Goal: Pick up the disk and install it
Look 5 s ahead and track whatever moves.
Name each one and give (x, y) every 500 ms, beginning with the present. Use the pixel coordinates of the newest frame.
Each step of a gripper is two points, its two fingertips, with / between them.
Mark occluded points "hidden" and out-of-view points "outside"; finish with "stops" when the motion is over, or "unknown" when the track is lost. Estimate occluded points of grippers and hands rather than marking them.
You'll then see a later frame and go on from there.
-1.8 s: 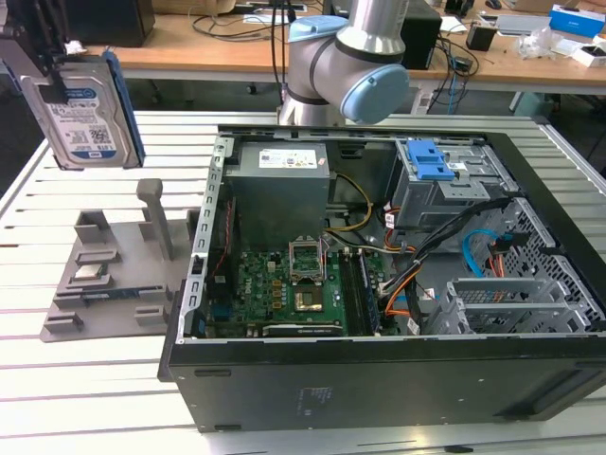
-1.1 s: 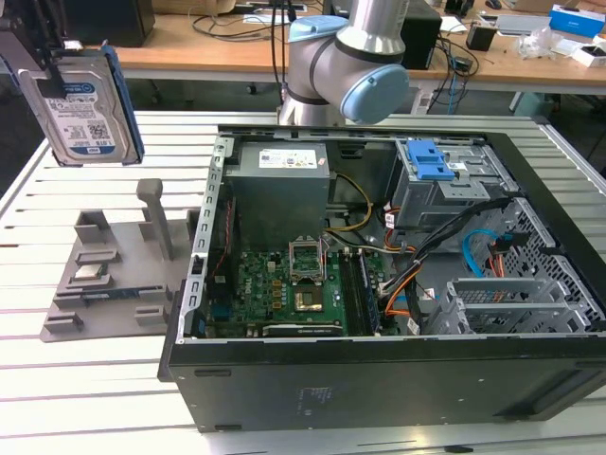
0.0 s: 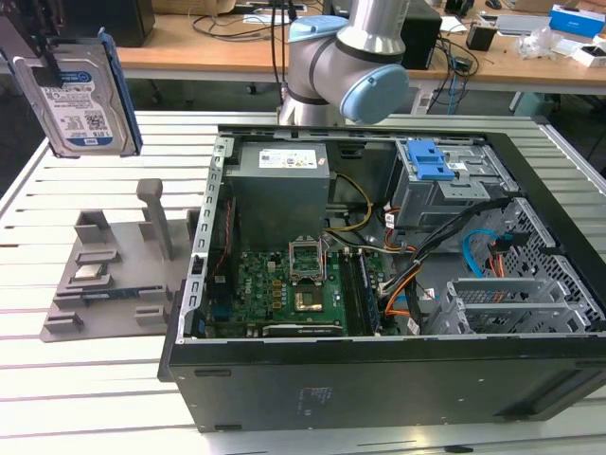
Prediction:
hard disk in blue caddy: (78, 98) (76, 92) (73, 85) (71, 80) (67, 69) (64, 60) (62, 52) (59, 43) (56, 35) (57, 29) (65, 29)
gripper: (60, 72)/(53, 84) (58, 66)/(51, 77) (56, 61)/(48, 72) (53, 52)/(45, 63) (49, 43)/(41, 53) (46, 33)/(37, 43) (43, 24)/(34, 34) (39, 16)/(31, 25) (34, 2)/(25, 11) outside/(21, 2) outside/(21, 2)

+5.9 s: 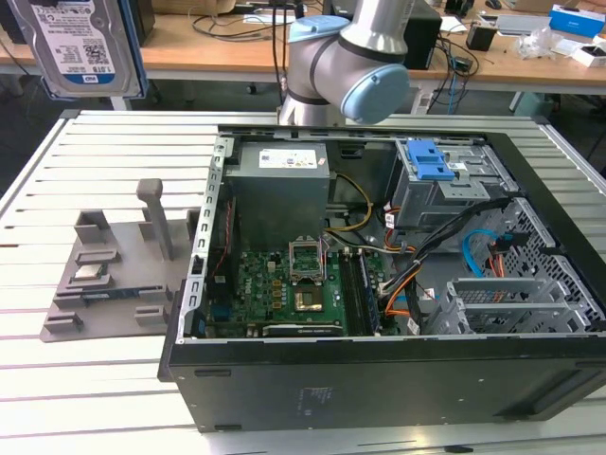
hard disk in blue caddy: (80, 28) (97, 28) (112, 29) (125, 29) (136, 29) (151, 30) (167, 30) (180, 30) (192, 30) (202, 31) (214, 31)
gripper: outside/(50, 3) outside/(68, 3) outside/(85, 3) outside/(103, 4) outside/(116, 4) outside/(133, 5) outside/(149, 5) outside/(164, 5) outside/(177, 6) outside/(190, 6) outside/(201, 6)

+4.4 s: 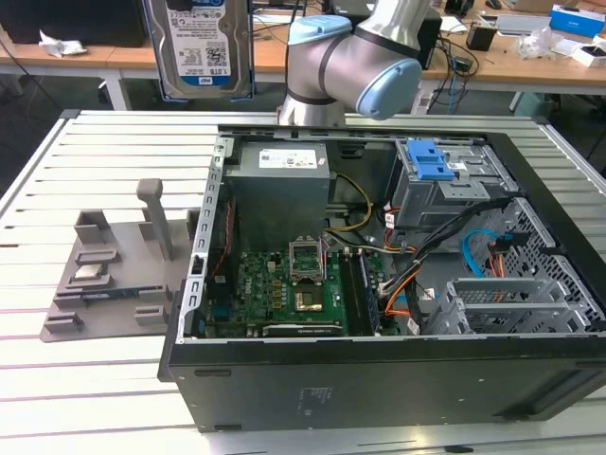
hard disk in blue caddy: (200, 30) (212, 31) (223, 31) (235, 31) (244, 32) (255, 32) (266, 32) (278, 32) (288, 33) (299, 33) (311, 33)
gripper: outside/(188, 6) outside/(199, 6) outside/(210, 7) outside/(221, 7) outside/(233, 7) outside/(244, 8) outside/(257, 8) outside/(267, 9) (279, 0)/(281, 9) (290, 1)/(293, 9) (302, 1)/(305, 10)

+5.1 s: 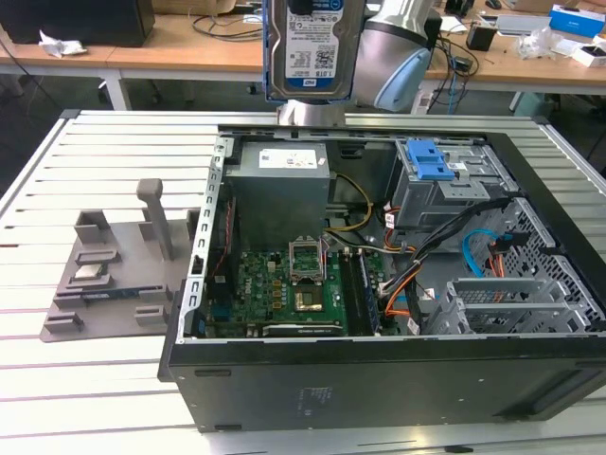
hard disk in blue caddy: (313, 33) (328, 34) (341, 34) (350, 34) (359, 34) (369, 35) (375, 35) (379, 35) (381, 36) (382, 38) (383, 41)
gripper: (304, 1)/(307, 10) (317, 2)/(322, 10) (329, 2)/(334, 11) (338, 2)/(343, 11) (349, 3)/(355, 12) (360, 3)/(366, 12) (367, 4)/(373, 12) (367, 4)/(374, 12) (368, 5)/(375, 14) (370, 8)/(376, 17) (371, 10)/(377, 19)

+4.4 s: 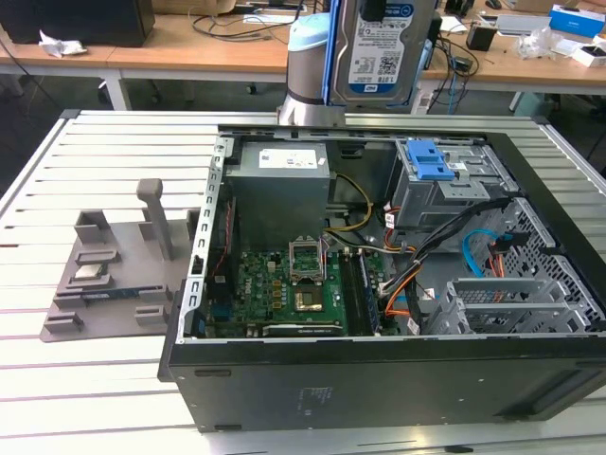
hard disk in blue caddy: (382, 38) (383, 41) (384, 44) (385, 47) (386, 50) (386, 51) (389, 55) (390, 58) (390, 62) (390, 66) (391, 73)
gripper: (369, 7)/(376, 16) (370, 10)/(377, 19) (372, 13)/(379, 22) (373, 15)/(380, 25) (375, 17)/(382, 27) (375, 19)/(383, 29) (376, 22)/(384, 32) (377, 25)/(385, 35) (377, 28)/(384, 39) (376, 32)/(384, 44) (377, 39)/(385, 51)

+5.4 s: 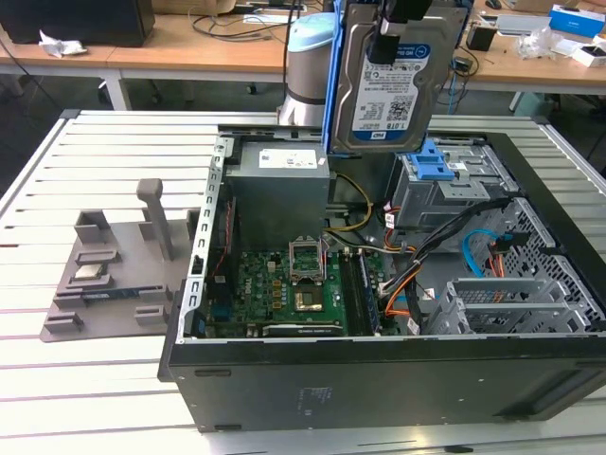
hard disk in blue caddy: (392, 79) (394, 83) (397, 91) (402, 102) (407, 112) (411, 123) (415, 133) (420, 144) (424, 153) (428, 161) (431, 169)
gripper: (379, 45)/(387, 58) (380, 50)/(388, 63) (382, 56)/(391, 70) (386, 67)/(395, 82) (392, 82)/(402, 99) (395, 91)/(406, 108) (400, 101)/(411, 120) (403, 109)/(414, 129) (406, 118)/(418, 139) (409, 127)/(422, 149) (413, 137)/(427, 161)

